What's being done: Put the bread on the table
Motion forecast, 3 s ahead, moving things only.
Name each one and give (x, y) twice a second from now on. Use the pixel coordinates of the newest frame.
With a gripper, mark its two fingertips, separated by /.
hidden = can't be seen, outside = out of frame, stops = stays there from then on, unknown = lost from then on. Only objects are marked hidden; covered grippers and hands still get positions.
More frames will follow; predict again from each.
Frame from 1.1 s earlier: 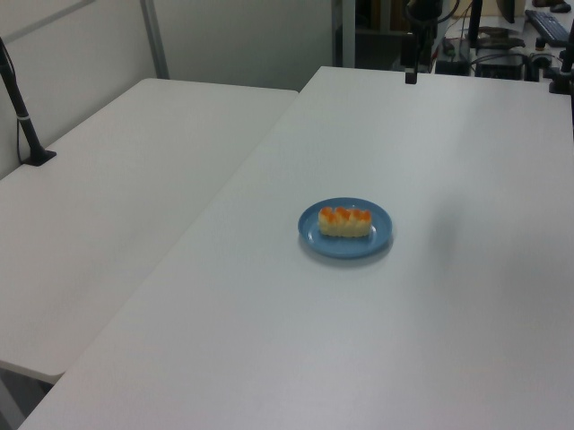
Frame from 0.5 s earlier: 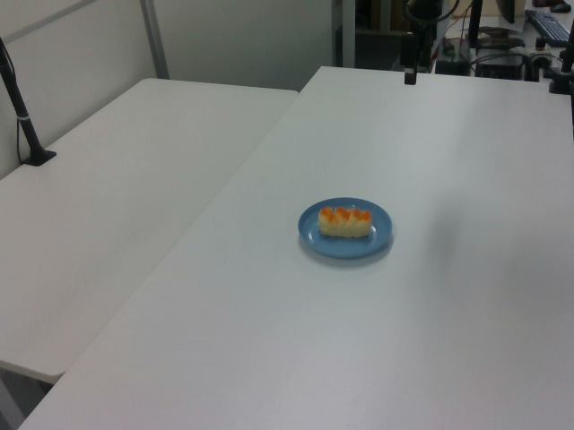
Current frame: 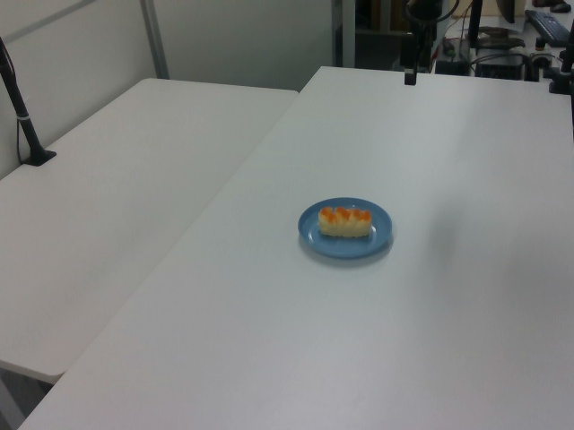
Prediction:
bread loaf: (344, 222) (344, 222) (344, 222) (344, 221) (343, 211) (364, 157) (388, 133)
robot gripper: (410, 83)/(417, 69) (387, 123)/(395, 103) (353, 188)/(362, 164) (346, 222)/(351, 203) (344, 213)/(346, 201) (364, 158)/(367, 148) (389, 133)/(391, 124)

